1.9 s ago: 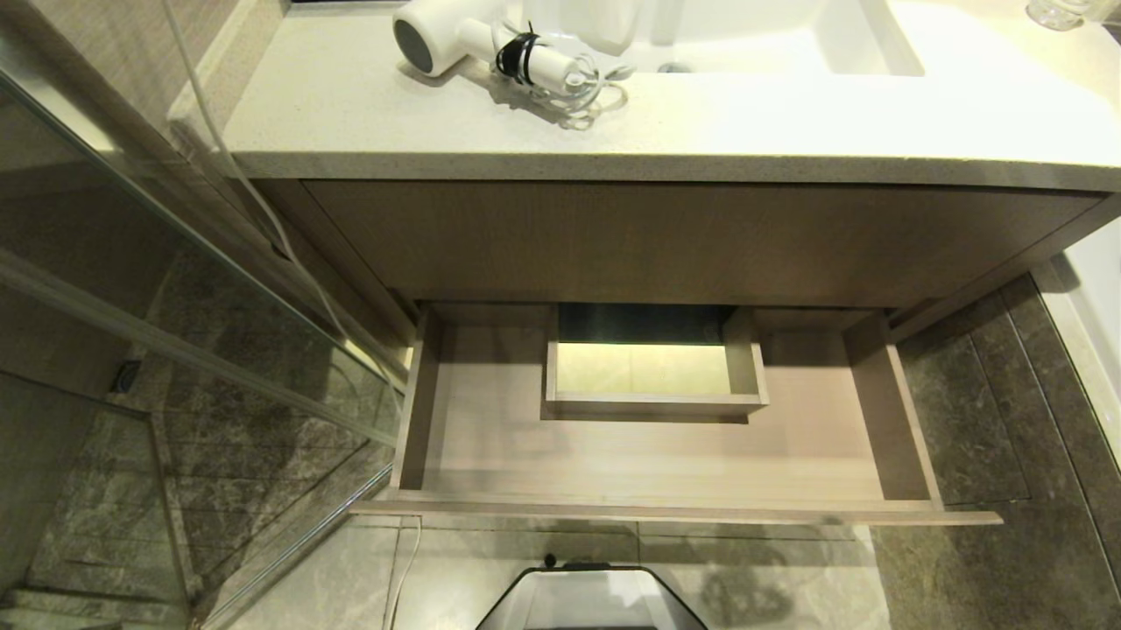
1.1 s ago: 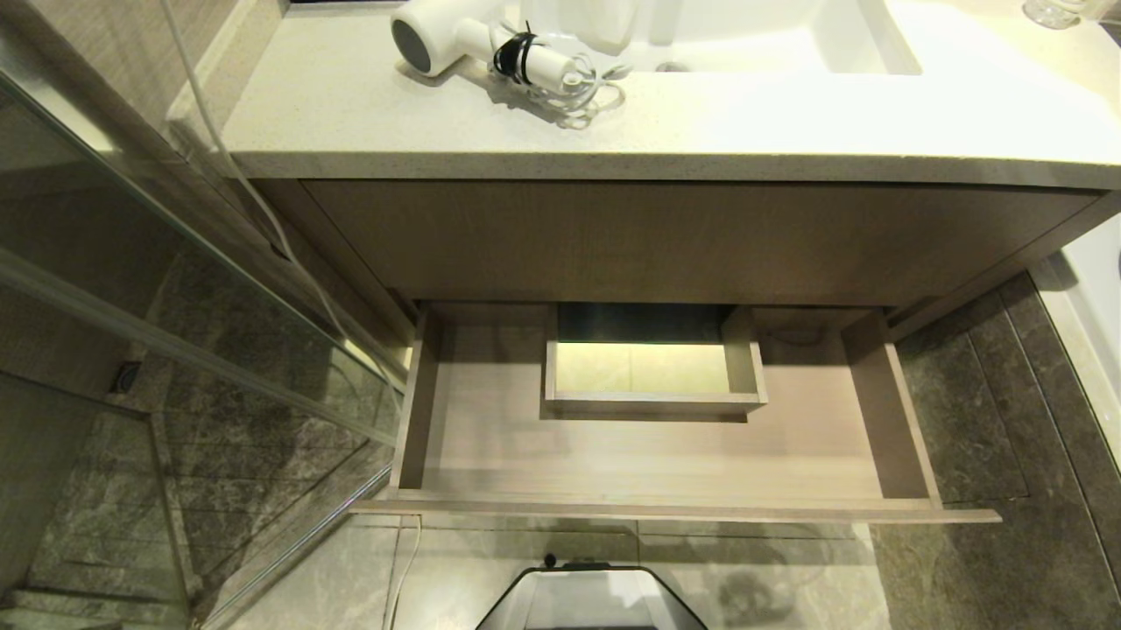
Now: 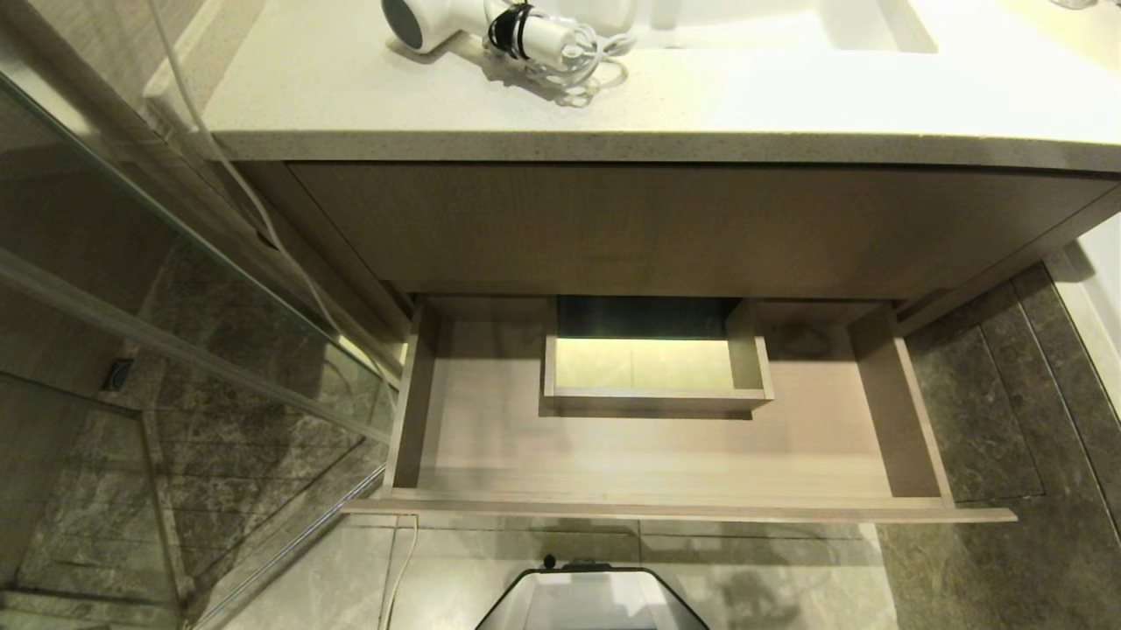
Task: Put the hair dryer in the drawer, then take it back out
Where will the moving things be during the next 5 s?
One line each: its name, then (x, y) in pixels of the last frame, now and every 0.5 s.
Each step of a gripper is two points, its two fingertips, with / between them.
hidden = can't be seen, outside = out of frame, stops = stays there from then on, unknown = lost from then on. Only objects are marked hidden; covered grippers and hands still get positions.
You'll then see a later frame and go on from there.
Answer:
light wooden drawer: (666, 415) (672, 407) (678, 400) (685, 393) (690, 387) (691, 389) stops

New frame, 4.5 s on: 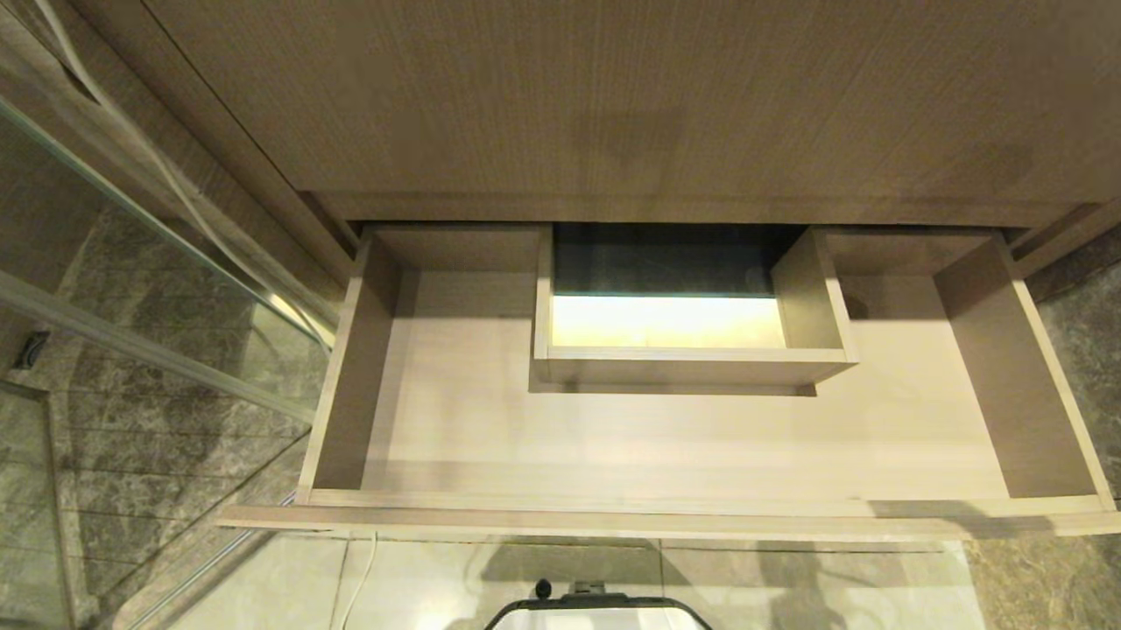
light wooden drawer: (695, 387) (698, 390) (701, 394) (704, 397) (704, 397) (703, 392) (698, 356) (692, 305) (686, 260) stops
robot's right gripper: outside outside outside outside outside (1097, 580)/(1099, 579) (1031, 457)/(1033, 456) (1019, 368)/(1021, 367) (1022, 376)/(1024, 375) (1056, 410)/(1059, 409) (1111, 544)/(1114, 543)

